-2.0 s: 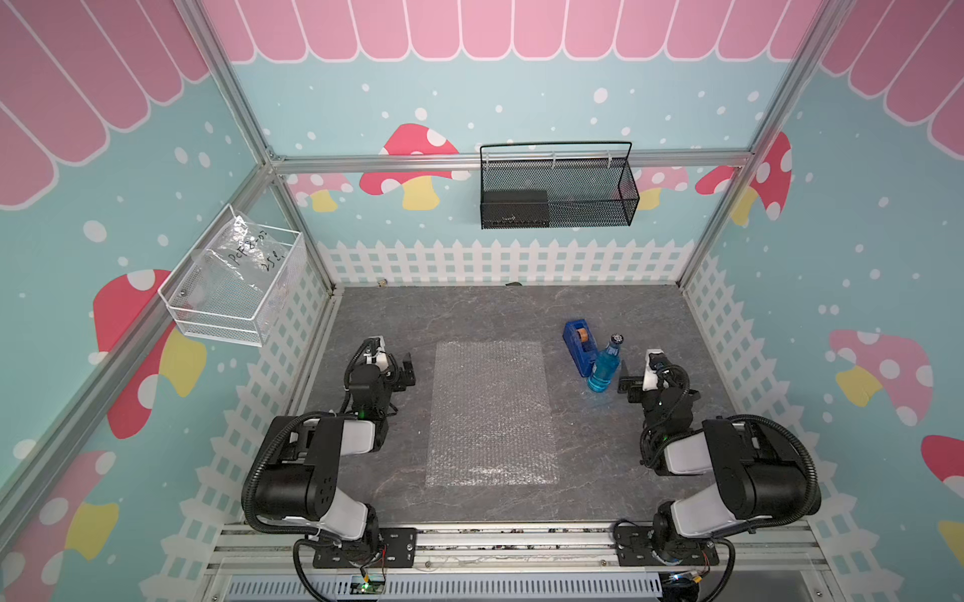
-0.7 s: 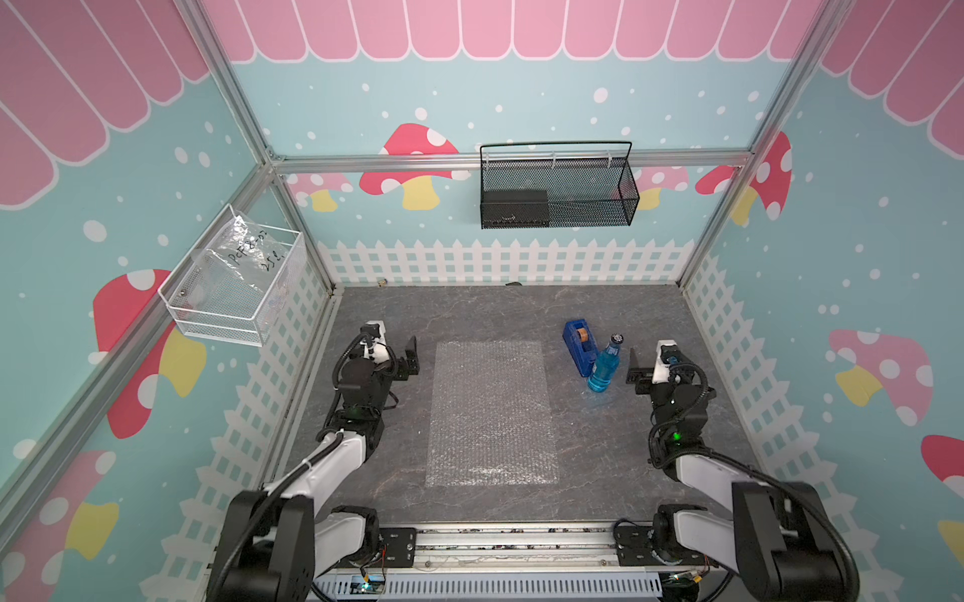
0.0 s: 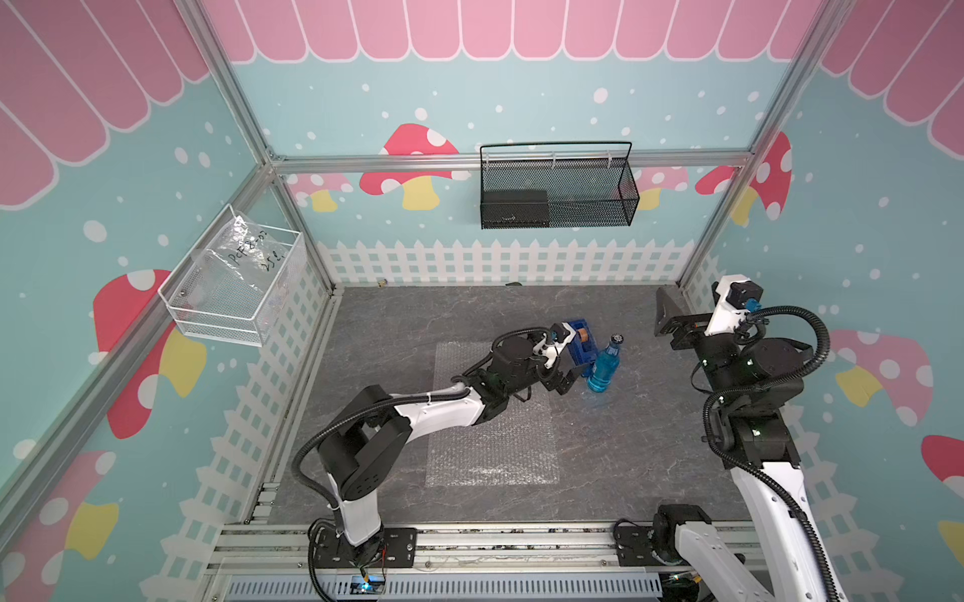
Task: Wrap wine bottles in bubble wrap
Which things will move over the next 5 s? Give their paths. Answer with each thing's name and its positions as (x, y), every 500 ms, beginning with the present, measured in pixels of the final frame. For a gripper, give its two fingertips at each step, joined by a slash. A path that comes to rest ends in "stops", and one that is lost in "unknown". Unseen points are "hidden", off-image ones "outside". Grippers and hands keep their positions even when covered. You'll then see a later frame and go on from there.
blue glass bottle: (604, 366) (604, 366) (604, 366) (608, 368) (601, 375) (523, 310) (503, 357) (503, 349) (503, 346) (502, 344) (493, 352)
robot's left gripper: (560, 334)/(587, 364) (601, 325)/(628, 355) (611, 323)/(639, 350) (619, 332)/(635, 347) (616, 336)/(624, 343) (522, 265)/(532, 272) (508, 307)/(517, 314) (502, 301)/(512, 307) (502, 306)/(511, 311) (497, 304)/(507, 309) (416, 296)/(461, 306)
robot's right gripper: (660, 289)/(709, 284) (654, 298)/(701, 291) (645, 304)/(689, 294) (644, 307)/(687, 297) (642, 309)/(685, 299) (551, 353)/(574, 321) (512, 372)/(527, 334) (500, 373)/(513, 337) (495, 374)/(503, 343) (493, 372)/(497, 353) (496, 363)/(504, 347)

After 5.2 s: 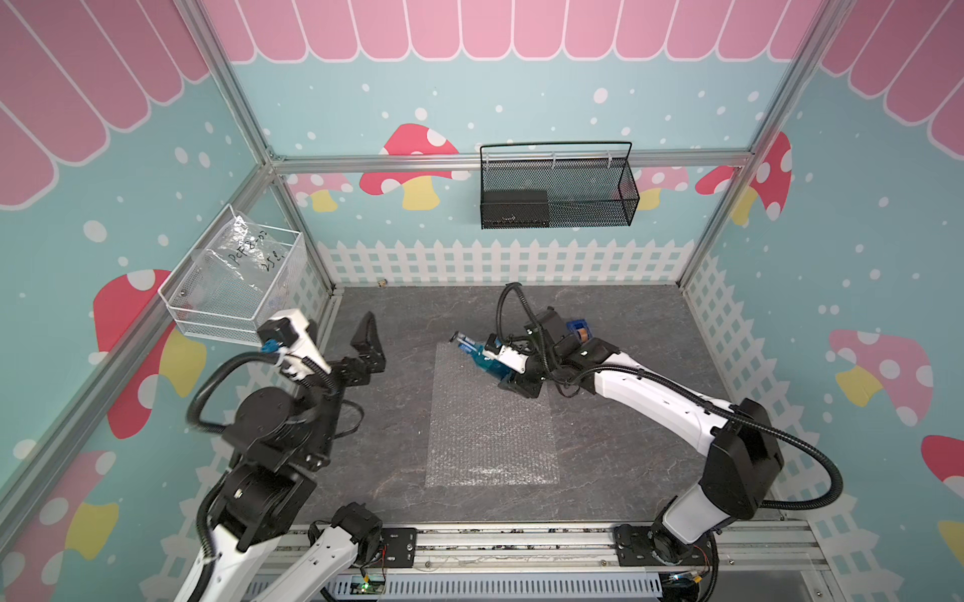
blue glass bottle: (487, 358) (474, 433) stops
robot's left gripper: (318, 321)/(373, 314) (288, 358)/(349, 351) (308, 362)/(366, 360) (307, 363)/(365, 362) (311, 361)/(369, 361) (313, 360)/(370, 360) (314, 360)/(371, 360) (317, 359)/(374, 361) (326, 355)/(381, 358) (334, 350)/(388, 353) (334, 349)/(388, 351)
robot's right gripper: (499, 384)/(506, 366) (497, 447)/(498, 427) (494, 450)/(494, 430) (495, 451)/(494, 431) (492, 451)/(491, 431) (493, 450)/(492, 430) (494, 453)/(493, 432) (490, 439)/(492, 408) (523, 496)/(521, 469) (513, 495)/(510, 472) (508, 482)/(507, 473)

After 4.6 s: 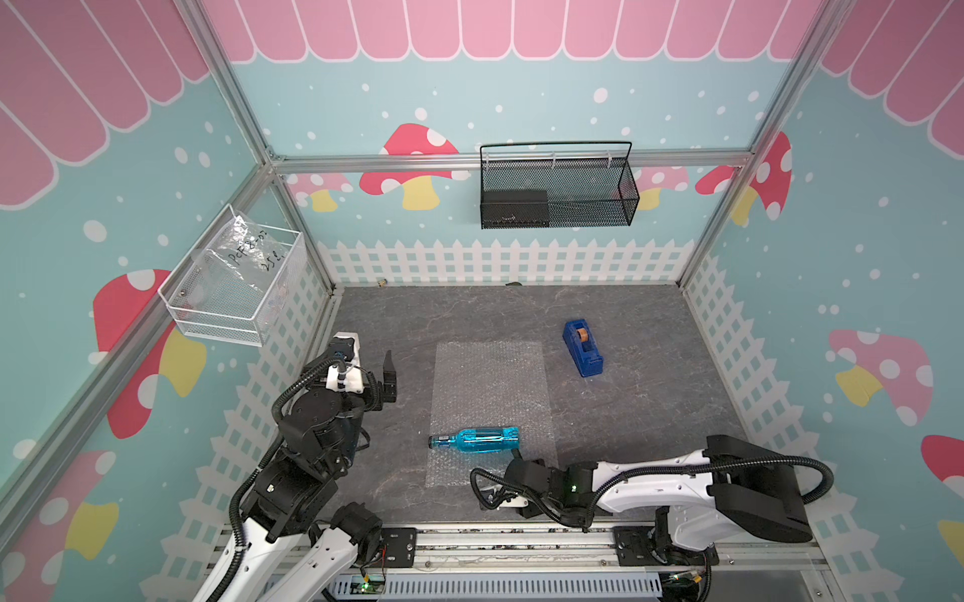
clear bubble wrap sheet: (491, 412) (491, 412) (491, 409) (491, 402) (491, 396) stops
robot's left gripper: (334, 350)/(388, 353) (334, 349)/(388, 352) (346, 352)/(398, 360) (389, 367)/(430, 394) (437, 404)/(459, 445) (462, 426)/(469, 470) (473, 421)/(477, 464) (473, 416)/(477, 457) (472, 414)/(476, 453) stops
robot's right gripper: (513, 495)/(510, 472) (509, 479)/(508, 475) (506, 462)/(506, 462) (504, 433)/(504, 433) (501, 424)/(501, 424) (502, 419)/(502, 419) (502, 413)/(502, 413) (501, 412)/(501, 411) (501, 410)/(501, 409) (504, 407)/(505, 400) (516, 387)/(517, 379)

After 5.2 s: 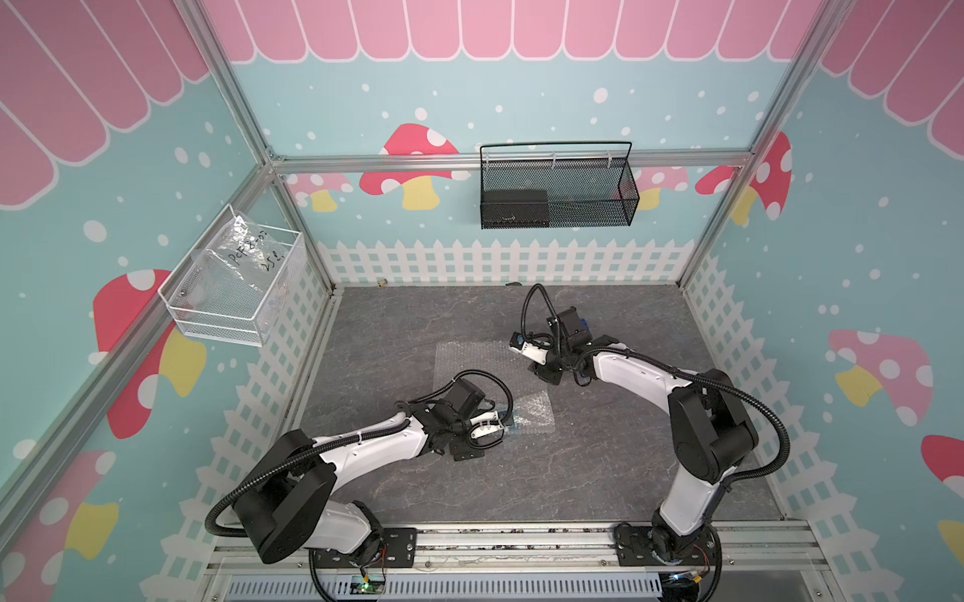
blue glass bottle: (479, 423) (480, 421) (481, 420) (483, 418) (485, 417) (483, 378) (481, 339) (484, 318) (509, 319) (519, 325) (522, 330)
clear bubble wrap sheet: (491, 390) (490, 387) (489, 386) (487, 388) (485, 390) (495, 361) (505, 333) (514, 313) (515, 318) (513, 328) (503, 325)
robot's left gripper: (475, 412)/(480, 447) (475, 409)/(481, 443) (475, 408)/(481, 439) (477, 413)/(483, 433) (477, 414)/(484, 432) (470, 394)/(481, 412) (466, 345)/(483, 360) (478, 334)/(495, 349) (507, 343)/(520, 359) (520, 347)/(529, 365) (524, 351)/(533, 369)
robot's right gripper: (529, 369)/(532, 361) (534, 351)/(538, 342) (536, 343)/(541, 334) (538, 341)/(542, 332) (550, 329)/(559, 318) (575, 388)/(589, 382) (553, 374)/(552, 357) (533, 349)/(527, 321) (523, 340)/(516, 312) (516, 343)/(503, 314) (510, 338)/(499, 322)

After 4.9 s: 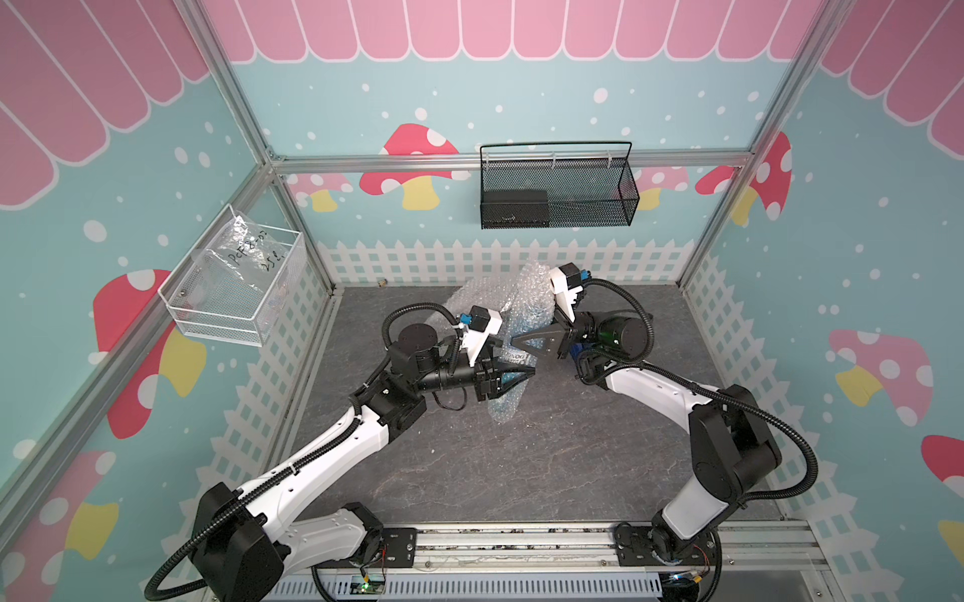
blue glass bottle: (523, 331) (520, 321) (526, 301) (528, 301) (529, 301) (529, 307) (535, 322) (527, 322) (525, 309) (528, 300) (531, 293)
clear bubble wrap sheet: (505, 327) (500, 314) (514, 292) (518, 294) (521, 296) (520, 296) (524, 310) (517, 313) (520, 301) (527, 291) (531, 282)
robot's left gripper: (525, 352)/(533, 370) (497, 331)/(523, 364) (487, 324)/(524, 360) (501, 316)/(541, 345) (515, 310)/(538, 322) (519, 306)/(541, 323) (534, 327)/(547, 352) (527, 321)/(547, 364) (478, 304)/(518, 341) (505, 304)/(548, 334) (515, 298)/(539, 311)
robot's right gripper: (512, 340)/(498, 317) (492, 317)/(488, 302) (500, 295)/(514, 283) (499, 296)/(515, 285) (503, 293)/(518, 284) (501, 301)/(516, 278) (509, 329)/(507, 289) (506, 328)/(498, 304) (498, 293)/(508, 274) (495, 287)/(510, 271) (501, 277)/(515, 263)

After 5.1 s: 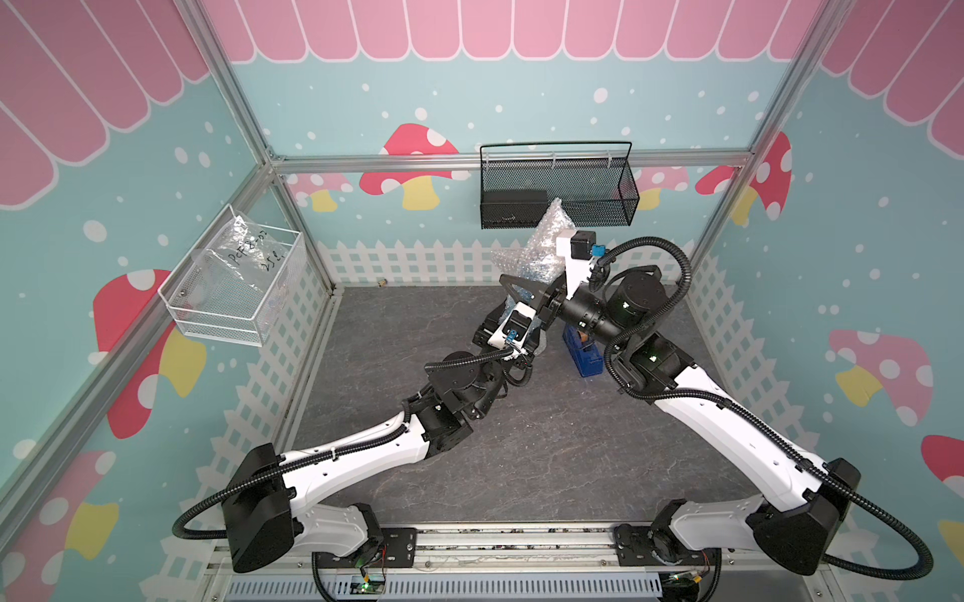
blue glass bottle: (532, 292) (536, 307) (531, 315) (532, 306) (538, 293) (544, 281) (544, 284) (544, 284) (539, 290) (547, 287) (550, 281)
clear bubble wrap sheet: (532, 280) (536, 298) (529, 309) (530, 300) (538, 287) (545, 274) (545, 277) (545, 278) (539, 286) (547, 283) (553, 274)
robot's left gripper: (515, 297)/(539, 311) (525, 317)/(541, 342) (531, 331)/(543, 357) (479, 308)/(517, 346) (518, 302)/(548, 332) (528, 320)/(536, 327) (517, 337)/(526, 346) (473, 344)/(509, 375) (485, 304)/(527, 338) (518, 291)/(561, 317) (536, 293)/(552, 302)
robot's right gripper: (501, 278)/(515, 263) (509, 316)/(512, 273) (510, 329)/(499, 304) (503, 287)/(508, 265) (500, 283)/(508, 263) (515, 265)/(526, 247) (509, 276)/(518, 262) (523, 260)/(534, 246) (513, 271)/(524, 258) (516, 271)/(525, 258) (526, 261)/(535, 245)

